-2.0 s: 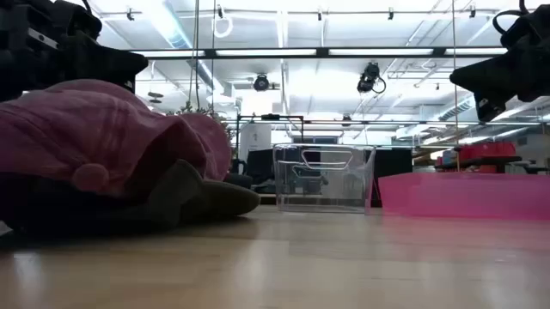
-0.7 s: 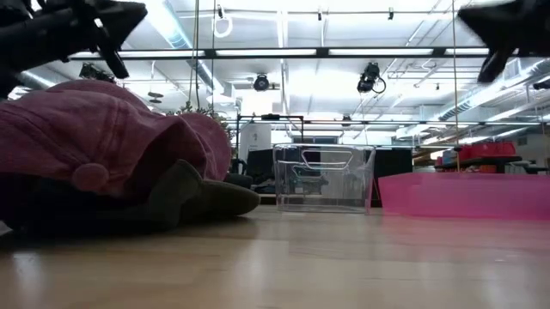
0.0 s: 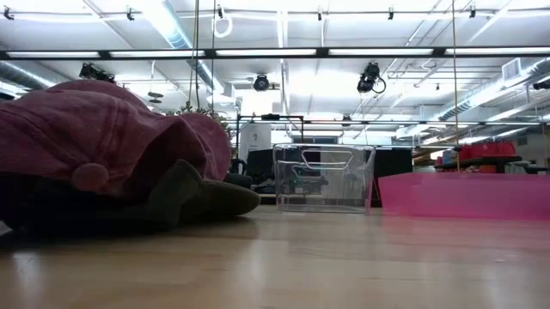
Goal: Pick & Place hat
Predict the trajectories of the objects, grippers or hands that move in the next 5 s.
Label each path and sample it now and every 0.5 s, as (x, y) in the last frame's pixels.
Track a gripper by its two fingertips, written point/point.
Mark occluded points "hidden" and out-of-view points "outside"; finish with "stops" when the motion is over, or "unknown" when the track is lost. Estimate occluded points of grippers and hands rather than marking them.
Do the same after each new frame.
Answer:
pink baseball cap: (76, 140) (76, 140) (76, 140) (76, 140) (76, 140) (76, 140) (76, 140) (76, 139) (126, 110) (210, 61) (294, 12)
robot's left gripper: outside outside outside outside outside (145, 27)/outside (93, 81)/(94, 45) (64, 99)/(51, 62) outside outside outside

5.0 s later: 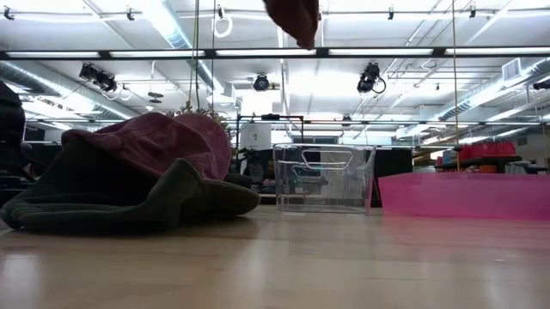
pink baseball cap: (294, 12) (316, 3) hidden hidden hidden hidden (427, 37) (454, 83) (474, 114) (489, 139) (497, 154)
robot's right gripper: outside outside outside outside outside outside outside (426, 48)/(426, 49) (440, 78)/(440, 79) (451, 115)/(452, 115) (434, 117)/(435, 117)

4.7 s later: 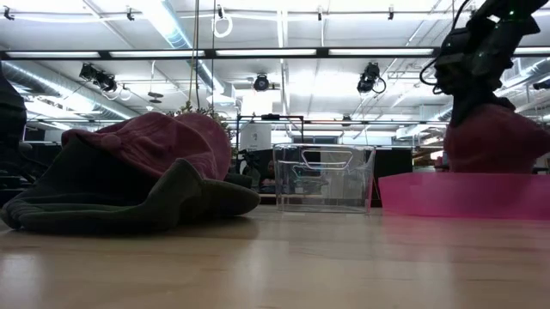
pink baseball cap: (494, 150) (498, 157) (502, 164) (506, 170) stops
robot's left gripper: outside (245, 2)/outside (245, 2)/outside (245, 2)/outside (245, 2)/outside (245, 2)/outside (223, 17)/outside (180, 11)/outside (192, 36)/(187, 14) (214, 78)/(204, 66) (207, 125)/(200, 111)
robot's right gripper: (452, 124)/(453, 125) (441, 120)/(442, 121) (456, 127)/(457, 128) (480, 158)/(482, 159) (487, 158)/(494, 160) (470, 113)/(494, 121) (437, 40)/(450, 61) (405, 33)/(409, 63) (391, 20)/(387, 57) (392, 9)/(387, 48) (393, 4)/(387, 44)

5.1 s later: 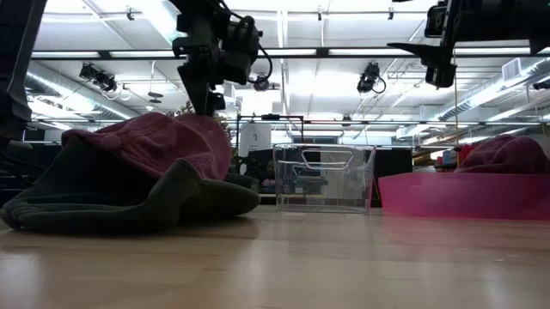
pink baseball cap: (158, 149) (168, 151) (223, 102) (278, 54) (333, 5) (338, 14) (334, 6) (322, 3) (327, 3) (335, 3) (343, 1)
dark green baseball cap: (127, 194) (143, 196) stops
robot's left gripper: (207, 128)/(200, 114) (189, 117)/(188, 116) (210, 41)/(209, 40) outside outside outside outside outside stops
robot's right gripper: (393, 3)/(387, 43) (393, 2)/(387, 43) (393, 1)/(388, 41) outside/(390, 0) outside outside outside outside outside outside outside

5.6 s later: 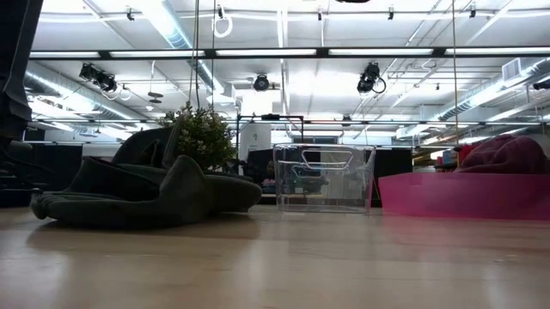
pink baseball cap: (504, 171) (504, 171) (504, 171) (504, 171) (504, 171) (504, 171) (505, 173) (507, 177) (509, 181) stops
pink baseball cap: (352, 0) (411, 29) (446, 88) (450, 133) (453, 146) (459, 153) (457, 157) (459, 159) (466, 160) (470, 162) (471, 162)
robot's right gripper: outside outside (421, 63)/(421, 63) (419, 103)/(419, 103) (420, 118)/(420, 118) (426, 134)/(426, 134) (423, 136)/(423, 136) (428, 138)/(428, 138) (459, 147)/(459, 147) (460, 149)/(463, 149) (463, 132)/(479, 138)

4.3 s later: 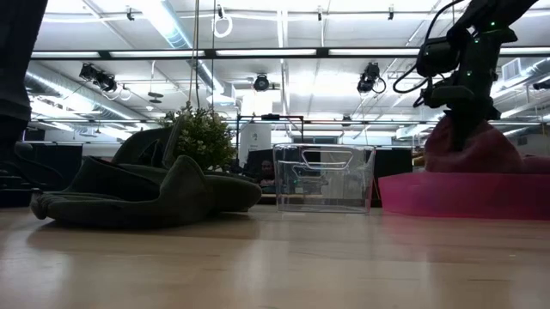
dark green baseball cap: (144, 195) (144, 195) (144, 195) (144, 195) (144, 195) (144, 195) (144, 195) (144, 195) (145, 195) (152, 194) (136, 161)
robot's left gripper: outside outside outside outside (231, 10)/(231, 10) (154, 46)/(154, 45) (132, 107)/(135, 82) (107, 161)/(96, 159) (113, 176)/(103, 177) (116, 177)/(115, 177) (122, 113)/(121, 113)
robot's right gripper: (457, 148)/(457, 148) (467, 146)/(479, 150) (444, 96)/(460, 104) (438, 79)/(452, 89) (402, 44)/(411, 63) (364, 22)/(367, 50) (359, 15)/(358, 46) (359, 4)/(357, 36) stops

